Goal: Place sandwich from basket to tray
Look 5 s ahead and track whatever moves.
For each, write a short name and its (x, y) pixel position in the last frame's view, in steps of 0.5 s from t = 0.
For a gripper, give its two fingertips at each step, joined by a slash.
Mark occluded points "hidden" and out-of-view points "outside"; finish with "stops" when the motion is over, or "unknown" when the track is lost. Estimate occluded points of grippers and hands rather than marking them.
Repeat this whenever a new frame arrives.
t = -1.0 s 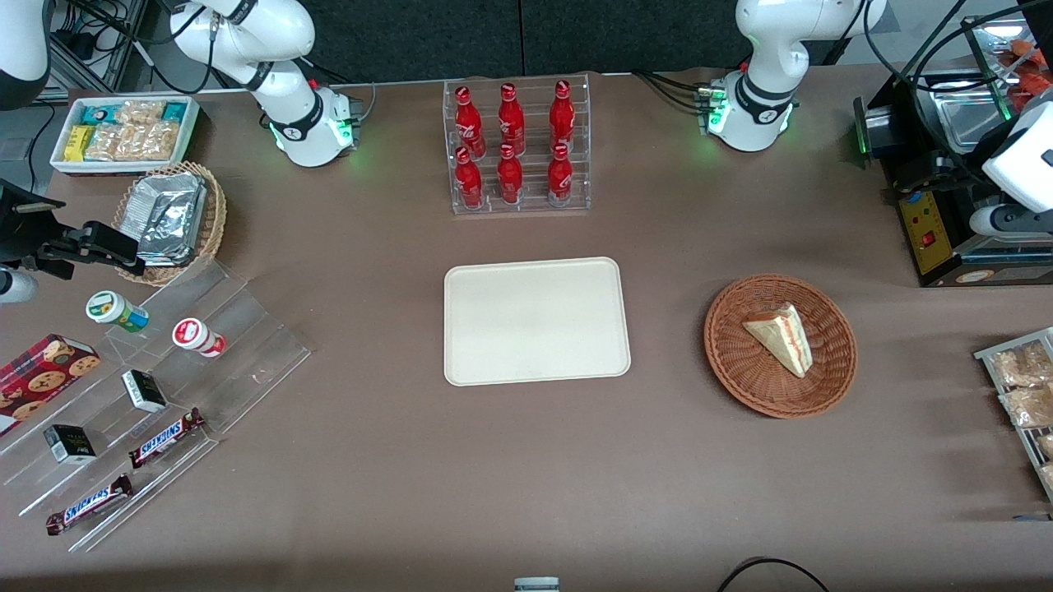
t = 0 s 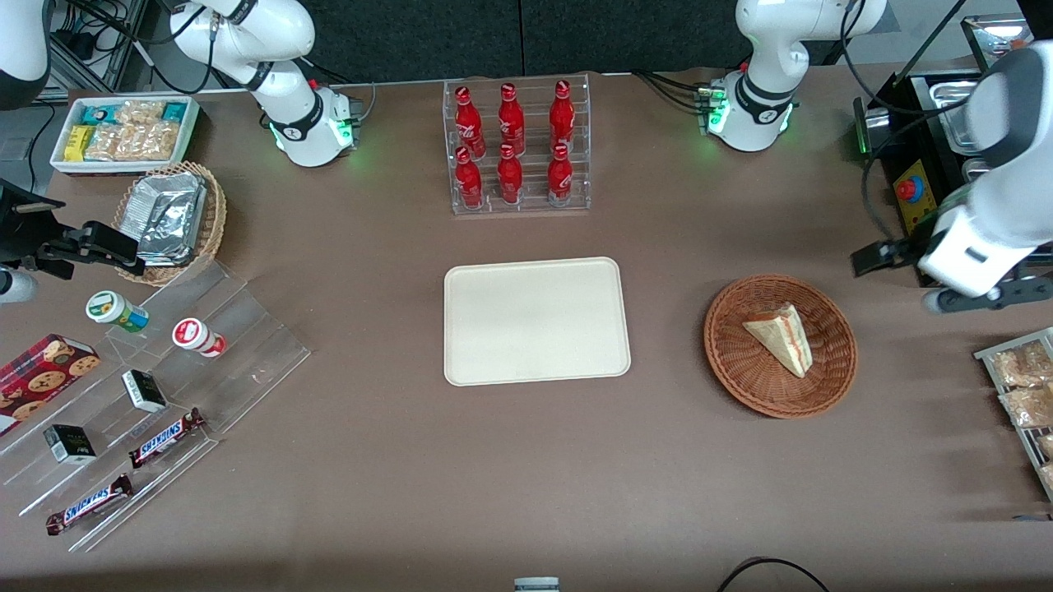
wedge sandwich: (783, 337) (783, 337) (783, 337) (783, 337) (783, 337) (786, 333) (797, 304) (718, 261) (624, 273) (563, 279) (542, 299)
gripper: (860, 269)/(921, 260) (800, 318)/(842, 292) (789, 328)/(821, 299) (774, 331)/(804, 303) (767, 332)/(796, 306) (777, 323)/(788, 313) (795, 288)/(802, 284) (713, 227)/(723, 224) (612, 229)/(621, 227) (554, 243)/(562, 242) (533, 270)/(540, 269)

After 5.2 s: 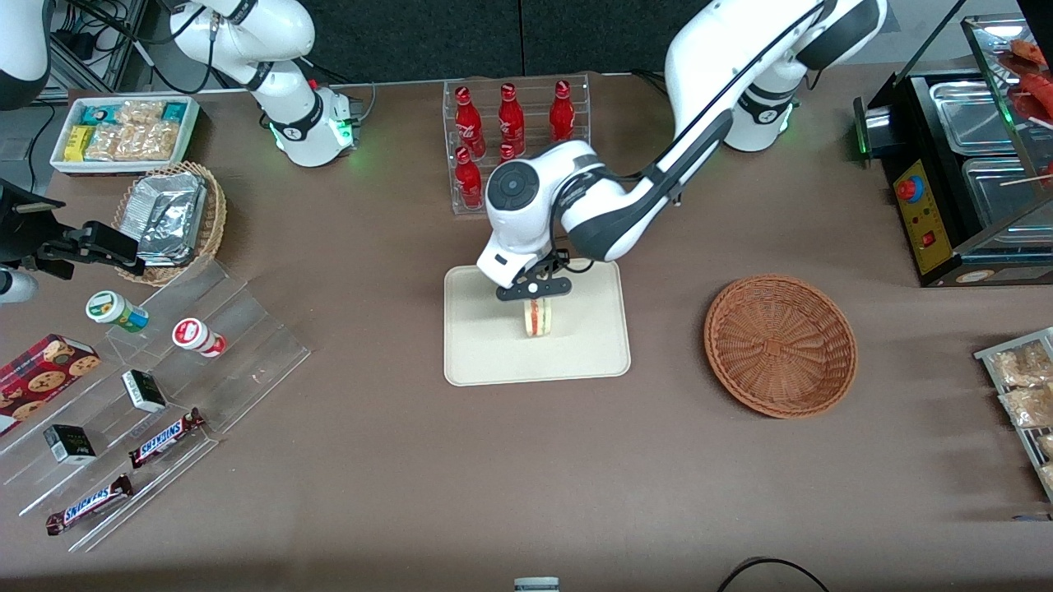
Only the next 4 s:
gripper: (532, 278)/(539, 277) (530, 289)/(537, 288) (524, 294)/(544, 291) (523, 299)/(570, 286) (597, 266)/(650, 244) (667, 245)/(725, 227) (760, 224)/(827, 213) (853, 212)/(924, 208) (882, 206)/(954, 204)

